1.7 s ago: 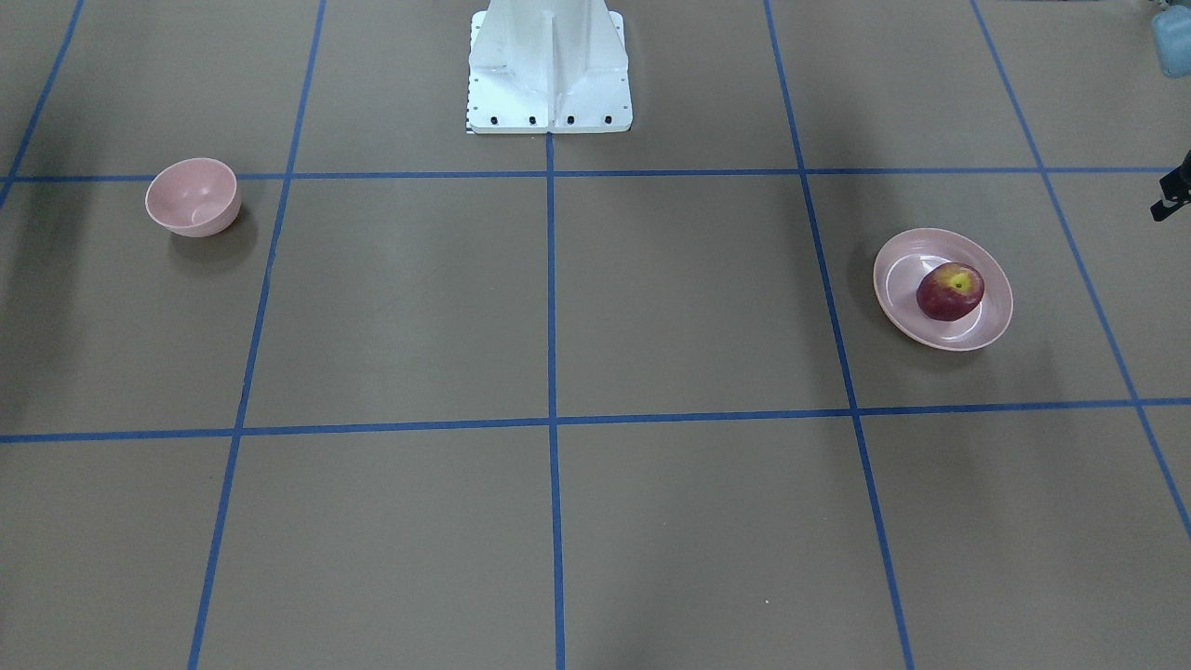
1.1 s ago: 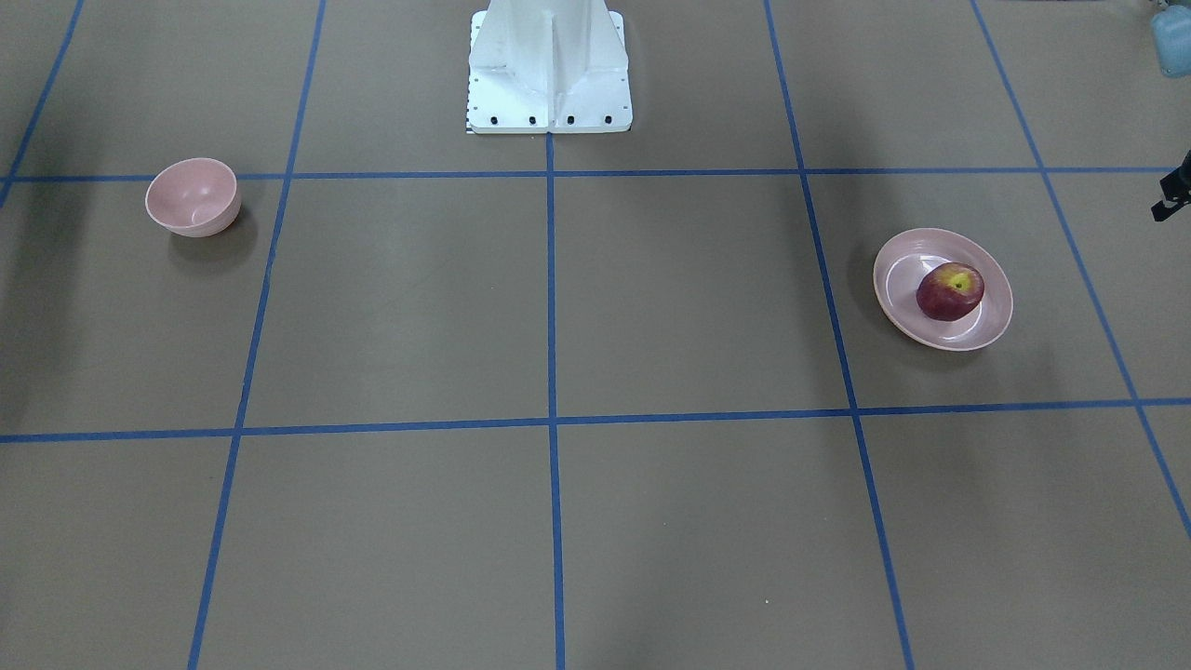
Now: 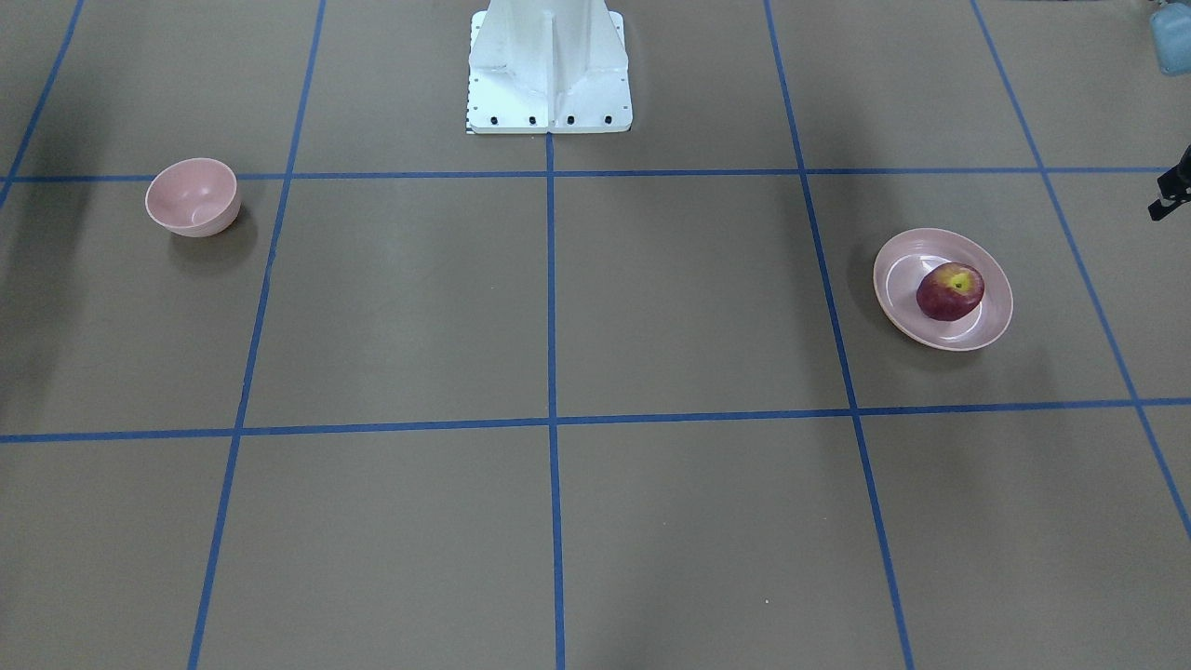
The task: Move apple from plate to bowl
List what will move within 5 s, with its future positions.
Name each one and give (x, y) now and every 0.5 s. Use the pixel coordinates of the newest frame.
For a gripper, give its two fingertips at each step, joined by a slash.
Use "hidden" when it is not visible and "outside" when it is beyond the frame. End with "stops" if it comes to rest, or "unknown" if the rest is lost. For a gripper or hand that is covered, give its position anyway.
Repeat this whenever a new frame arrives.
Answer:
small pink bowl: (194, 197) (194, 197) (194, 197) (194, 197) (194, 197) (210, 207) (231, 219) (252, 231) (394, 297) (505, 353) (541, 376)
robot's left gripper: outside outside outside outside outside outside outside outside outside/(1127, 220) (1106, 252)/(1038, 244) (1039, 255)/(973, 250)
robot's right gripper: outside (42, 254)/outside (105, 235)/(49, 262) (161, 212)/(110, 237) (192, 208)/(143, 233) (200, 215)/(167, 232) (189, 223)/(187, 224) (222, 241)/(220, 242) (376, 316)/(373, 316) (497, 369)/(494, 369) (513, 379)/(510, 379)

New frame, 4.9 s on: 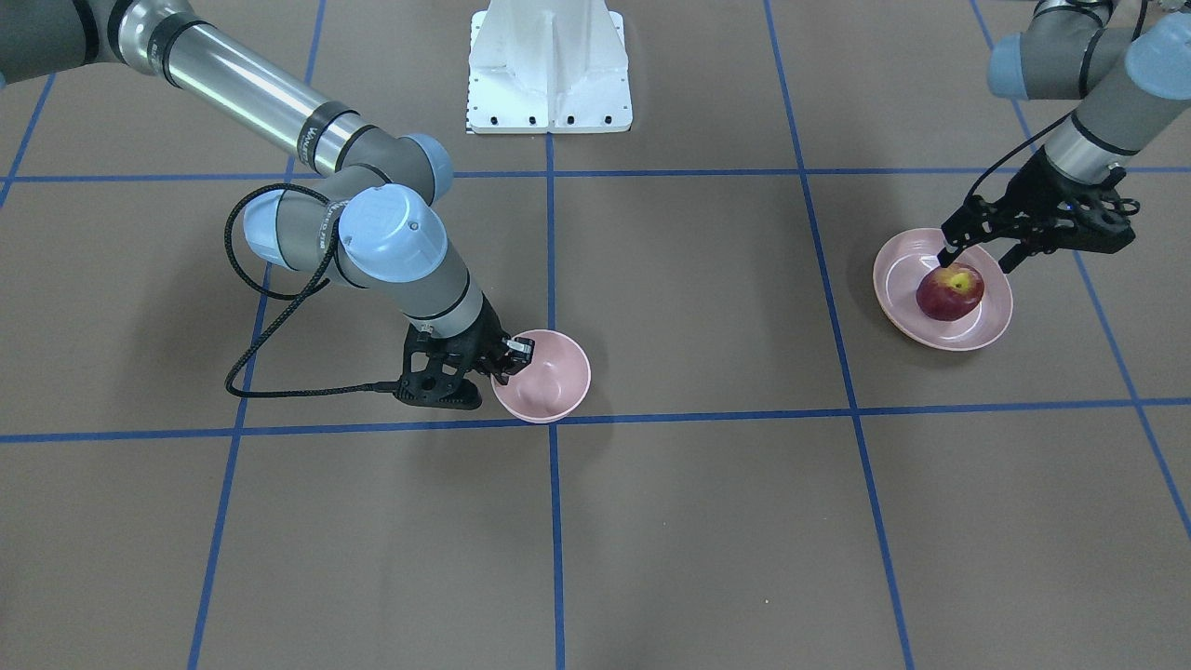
red apple: (949, 290) (949, 290) (949, 291) (948, 293) (947, 295) (842, 302) (707, 311) (622, 326) (582, 348) (542, 370) (533, 378)
robot's left gripper: (1045, 254)/(979, 249) (1037, 258)/(971, 256) (1032, 266)/(965, 265) (1023, 276)/(957, 276) (1013, 287)/(954, 287) (972, 276)/(913, 274) (788, 276)/(725, 280) (606, 329)/(542, 341) (576, 348)/(515, 364) (563, 363)/(503, 379) (571, 370)/(512, 385)
robot's right gripper: (512, 379)/(509, 378) (516, 379)/(509, 378) (540, 372)/(486, 370) (529, 356)/(465, 356) (402, 314)/(343, 320) (258, 297)/(198, 311) (121, 289)/(56, 308) (51, 292)/outside stops

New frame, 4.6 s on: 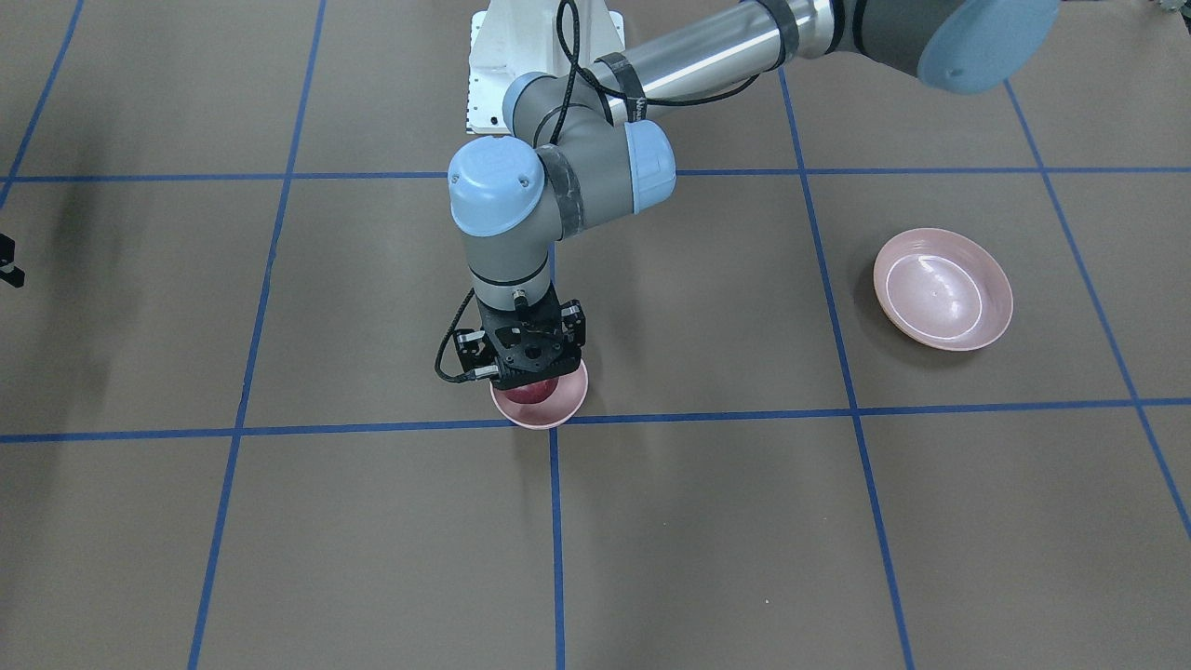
robot's left gripper: (564, 365)/(504, 381) (573, 371)/(514, 386) (575, 370)/(511, 386) (597, 356)/(527, 371) (820, 286)/(742, 288) (1083, 237)/(992, 233) outside/(1121, 200) outside outside outside outside
robot's right gripper: (47, 288)/outside (48, 288)/outside (48, 288)/outside (49, 289)/outside (7, 298)/outside outside outside outside outside outside outside

